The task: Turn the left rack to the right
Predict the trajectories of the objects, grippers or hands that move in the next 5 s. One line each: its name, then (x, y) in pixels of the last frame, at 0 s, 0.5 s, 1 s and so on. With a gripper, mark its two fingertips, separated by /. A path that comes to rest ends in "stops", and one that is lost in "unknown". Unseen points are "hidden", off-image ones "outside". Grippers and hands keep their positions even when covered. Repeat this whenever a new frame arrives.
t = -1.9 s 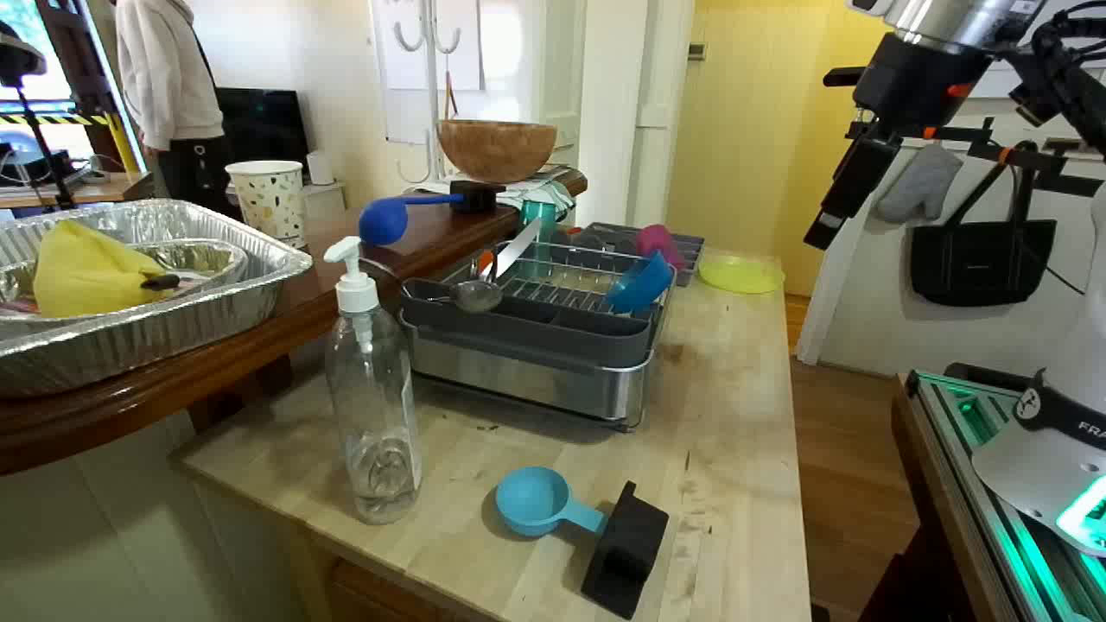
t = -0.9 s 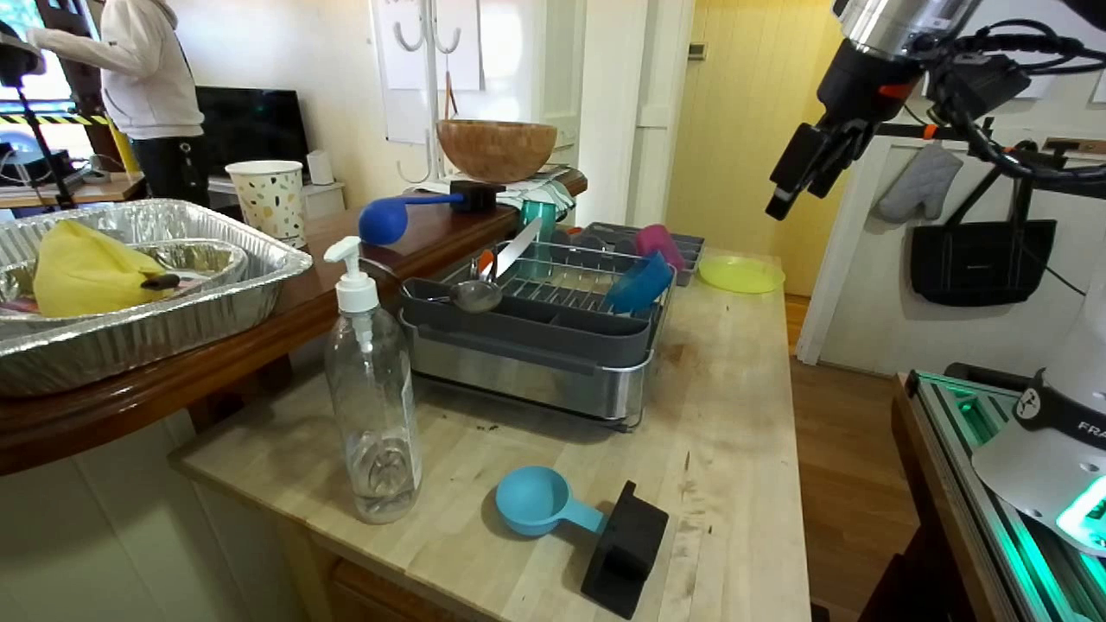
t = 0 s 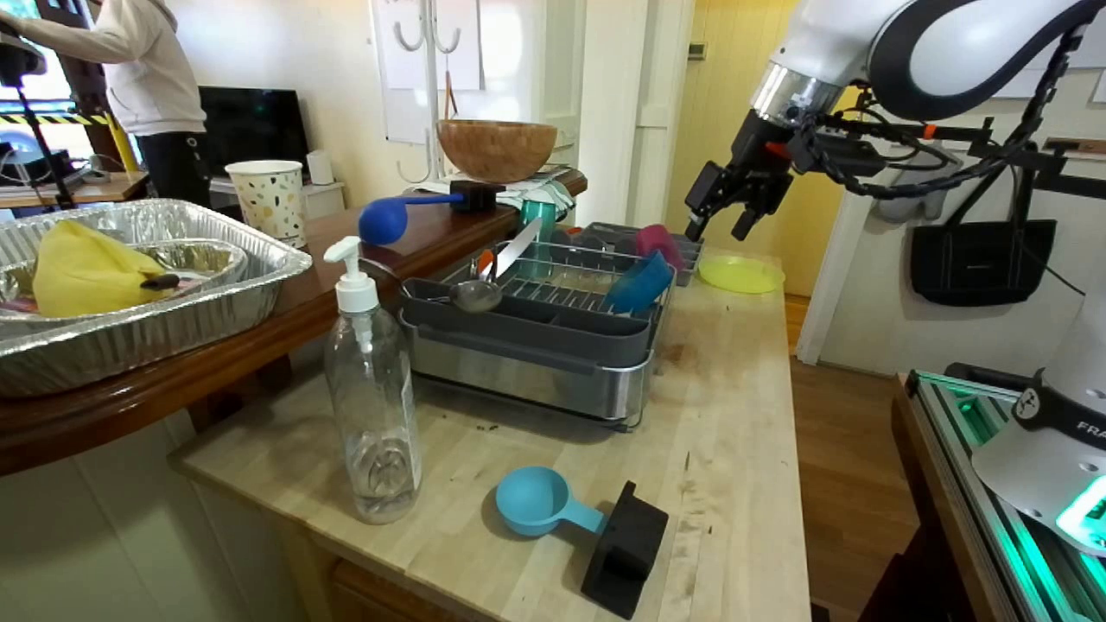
gripper: (735, 237)/(692, 239) (726, 258)/(683, 259) (726, 257)/(683, 259) (718, 268)/(673, 269) (693, 287)/(645, 287) (673, 314)/(639, 314) (670, 320)/(652, 319) (668, 321)/(658, 319) (671, 324)/(663, 321) (677, 326)/(669, 322) (679, 326)/(672, 323)

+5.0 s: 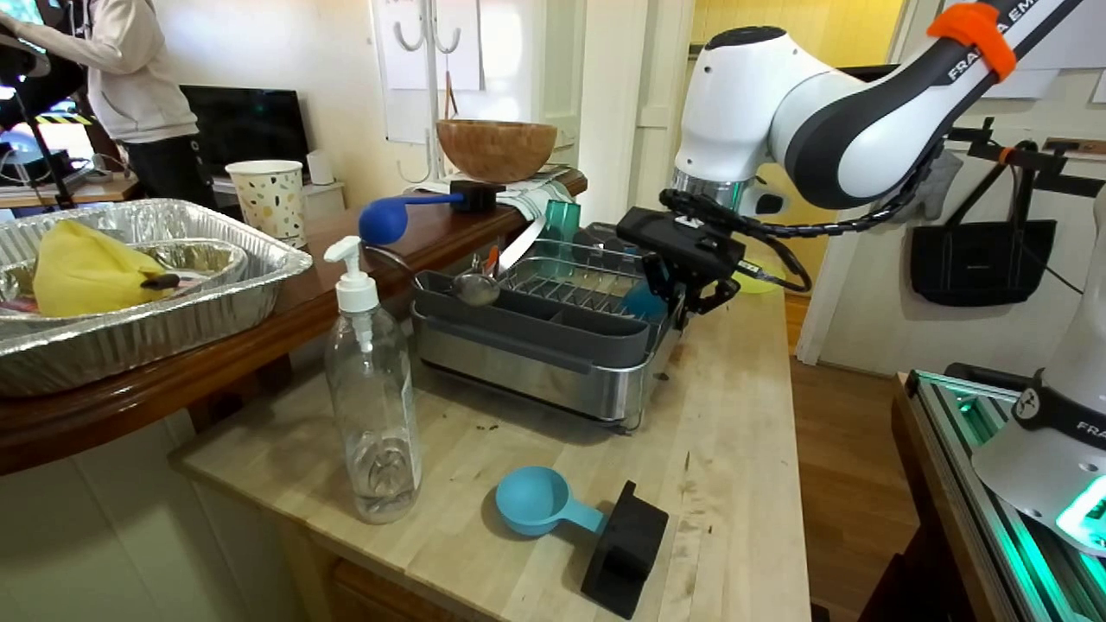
steel dish rack: (555, 327) (555, 327) (555, 327) (555, 327) (550, 326) (546, 325) (547, 325) (557, 325) (567, 325) (577, 327) (587, 330)
gripper: (679, 326)/(672, 323) (679, 326)/(672, 323) (680, 327)/(673, 323) (681, 328)/(674, 324) (676, 334)/(670, 330) (668, 340)/(662, 335) (668, 340)/(662, 336) (669, 339)/(663, 335) (678, 345)/(672, 341) (692, 355)/(687, 351) (699, 361)/(694, 357)

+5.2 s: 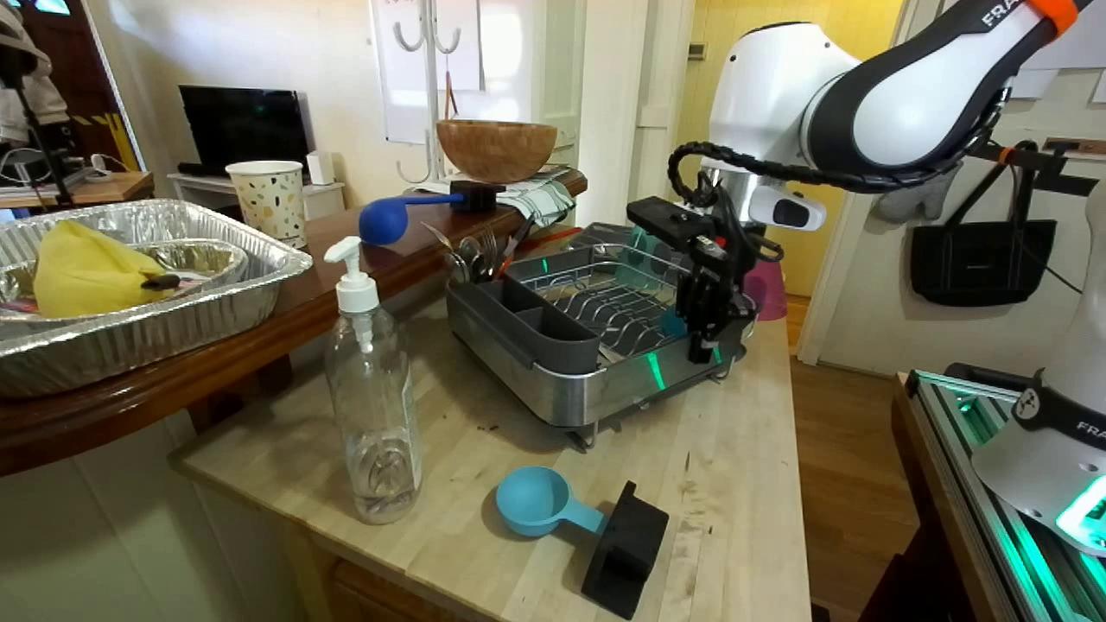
steel dish rack: (591, 332) (591, 332) (590, 333) (594, 336) (600, 338) (606, 339) (614, 339) (622, 338) stops
gripper: (699, 362)/(694, 357) (699, 362)/(694, 357) (689, 368)/(685, 364) (672, 381)/(670, 377) (663, 391)/(662, 386) (664, 394)/(664, 390) (667, 390)/(666, 387) (680, 396)/(679, 393) (682, 390)/(682, 387) (682, 369)/(688, 362) (676, 295)/(705, 291)

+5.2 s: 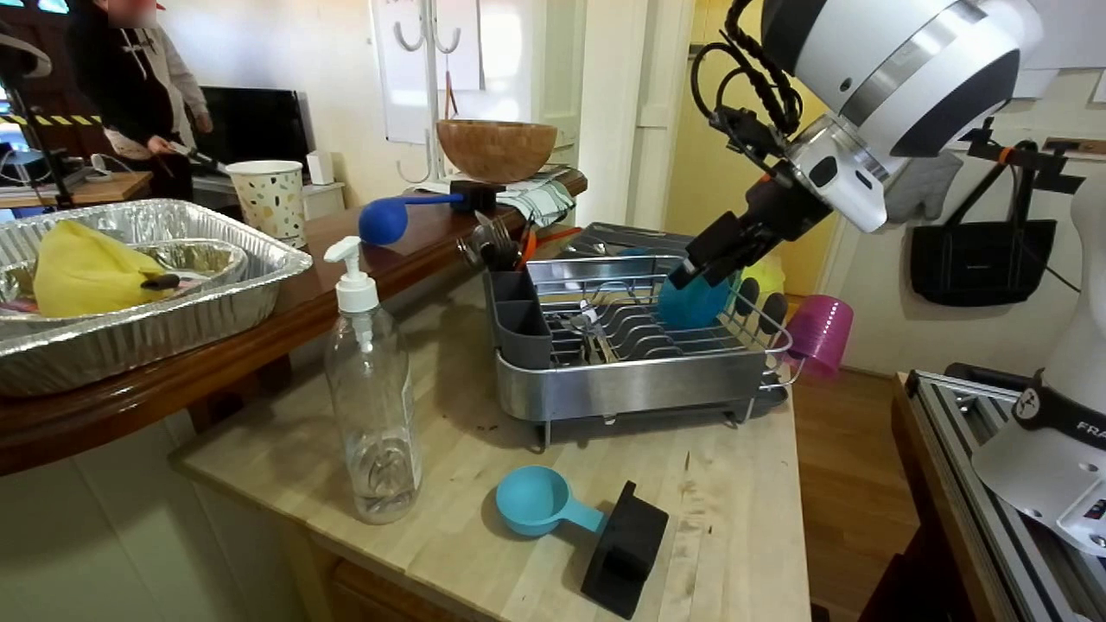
gripper: (675, 285)/(705, 282) (681, 298)/(706, 287) (717, 338)/(725, 308) (729, 268)/(730, 230) (734, 253)/(733, 215) (718, 213)/(719, 172) (701, 185)/(706, 152) (678, 218)/(679, 187) (675, 210)/(677, 180) (668, 221)/(673, 195) (668, 217)/(671, 198)

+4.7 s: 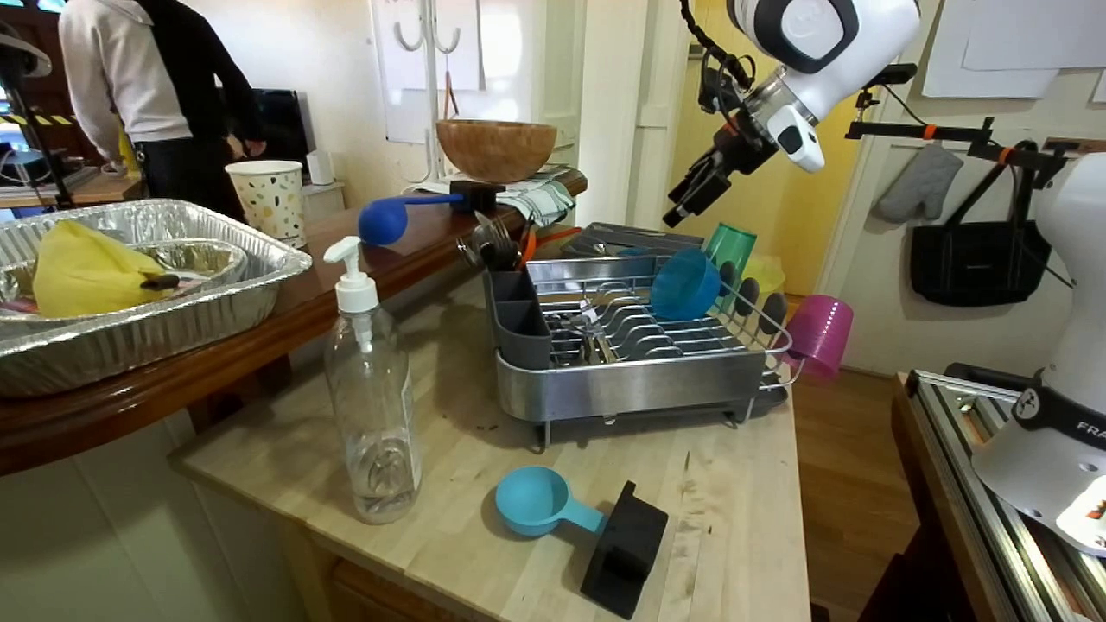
gripper: (667, 224)/(671, 202) (665, 208)/(669, 193) (663, 206)/(669, 192) (659, 199)/(671, 189) (649, 205)/(659, 197) (635, 227)/(639, 216) (634, 248)/(630, 234) (625, 263)/(618, 247) (615, 278)/(612, 267) (611, 282)/(612, 280) (615, 283)/(617, 281)

